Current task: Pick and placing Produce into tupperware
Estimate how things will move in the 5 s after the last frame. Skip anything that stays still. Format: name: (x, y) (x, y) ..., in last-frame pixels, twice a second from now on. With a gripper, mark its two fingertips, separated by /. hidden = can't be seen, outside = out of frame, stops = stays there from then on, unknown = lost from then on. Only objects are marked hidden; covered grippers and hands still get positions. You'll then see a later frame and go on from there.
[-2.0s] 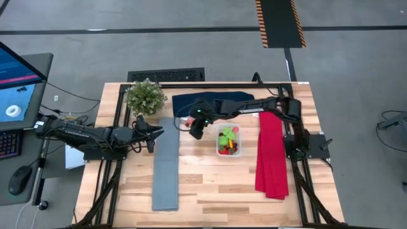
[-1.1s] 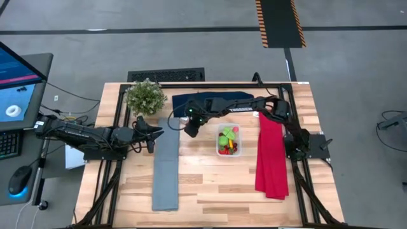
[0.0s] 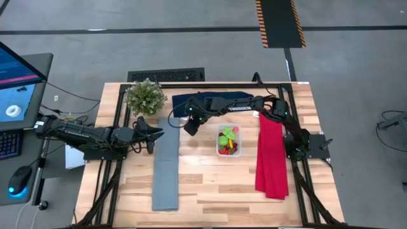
robot's right gripper: (190, 125)/(193, 122) (188, 127)/(194, 120) (183, 129)/(189, 122) (184, 123)/(193, 118) (186, 126)/(194, 121) (185, 122)/(193, 118) (186, 121)/(192, 118) (188, 122)/(191, 120) (187, 125)/(189, 124) (195, 123)/(197, 121) (213, 131)/(215, 130)

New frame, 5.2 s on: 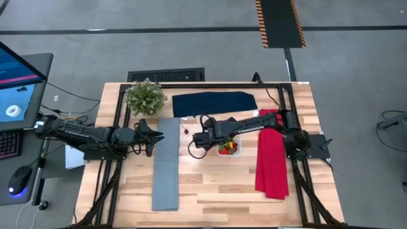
clear plastic tupperware: (228, 140) (227, 139) (225, 138) (214, 136) (213, 137) (218, 137) (222, 137) stops
robot's left gripper: (164, 134)/(165, 137) (164, 135)/(165, 138) (164, 135)/(165, 138) (164, 134)/(165, 137) (164, 135)/(165, 138) (164, 135)/(165, 138) (164, 135)/(165, 138) (164, 135)/(165, 138) (164, 134)/(165, 137) (167, 132)/(168, 136) (179, 130)/(179, 134)
robot's right gripper: (217, 132)/(220, 130) (219, 134)/(223, 131) (220, 134)/(228, 127) (207, 130)/(214, 123) (194, 135)/(200, 128) (199, 139)/(202, 135) (202, 139)/(204, 136) (185, 133)/(190, 127) (185, 132)/(191, 125) (195, 135)/(200, 127) (199, 153)/(203, 144)

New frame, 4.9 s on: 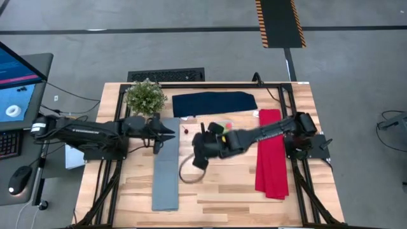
robot's left gripper: (175, 132)/(176, 136) (187, 131)/(187, 134) (185, 127)/(185, 131) (181, 129)/(181, 132) (185, 131)/(185, 135) (186, 126)/(186, 133) (187, 128)/(186, 134) (188, 130)/(187, 136) (188, 132)/(187, 135) (194, 127)/(194, 130) (208, 128)/(208, 131)
robot's right gripper: (196, 147)/(200, 139) (203, 180)/(204, 173) (220, 162)/(220, 157) (224, 163)/(223, 158) (226, 169)/(225, 164) (227, 170)/(225, 165) (227, 170)/(225, 165) (227, 170)/(225, 165) (226, 170)/(225, 165) (226, 170)/(225, 165) (224, 161)/(224, 156)

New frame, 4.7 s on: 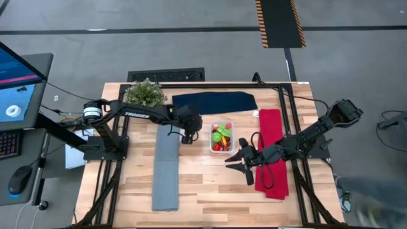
robot's left gripper: (200, 127)/(199, 130) (214, 133)/(213, 136) (218, 134)/(217, 140) (207, 118)/(206, 126) (194, 101)/(195, 108) (190, 105)/(192, 112) (191, 110)/(192, 117) (194, 111)/(194, 118) (194, 114)/(195, 121) (193, 115)/(194, 121) (192, 117)/(192, 119)

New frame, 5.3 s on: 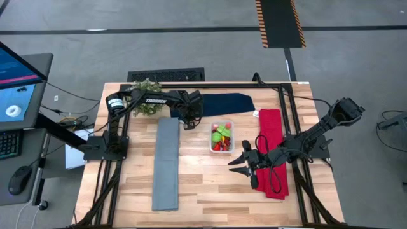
robot's left gripper: (192, 117)/(192, 119) (190, 117)/(191, 123) (191, 120)/(192, 126) (192, 121)/(192, 126) (192, 123)/(191, 129) (192, 122)/(192, 123) (197, 122)/(197, 123) (205, 124)/(205, 125) (213, 135)/(212, 137) (216, 138)/(215, 140) (217, 133)/(215, 140)
robot's right gripper: (229, 170)/(228, 165) (229, 170)/(228, 165) (229, 170)/(228, 165) (229, 170)/(228, 165) (229, 170)/(228, 165) (229, 170)/(228, 165) (230, 169)/(229, 163) (235, 140)/(234, 135) (235, 116)/(235, 112) (230, 122)/(230, 117) (230, 119)/(230, 115)

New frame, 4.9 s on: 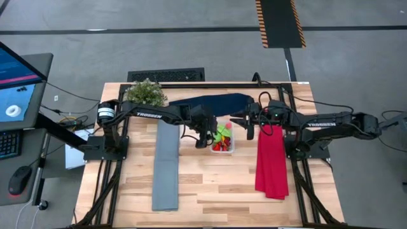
robot's left gripper: (216, 133)/(215, 139) (218, 133)/(216, 141) (223, 137)/(220, 145) (223, 117)/(221, 126) (188, 115)/(188, 124) (171, 117)/(171, 126) (162, 121)/(162, 130) (156, 116)/(159, 124) (159, 125)/(160, 133) (160, 131)/(159, 140) (160, 128)/(160, 136)
robot's right gripper: (230, 119)/(230, 115) (230, 119)/(230, 114) (238, 132)/(235, 127) (253, 129)/(251, 123) (263, 135)/(261, 130) (263, 136)/(262, 131) (257, 134)/(258, 129) (259, 131)/(260, 126) (259, 134)/(259, 130) (258, 133)/(258, 128) (254, 131)/(255, 126)

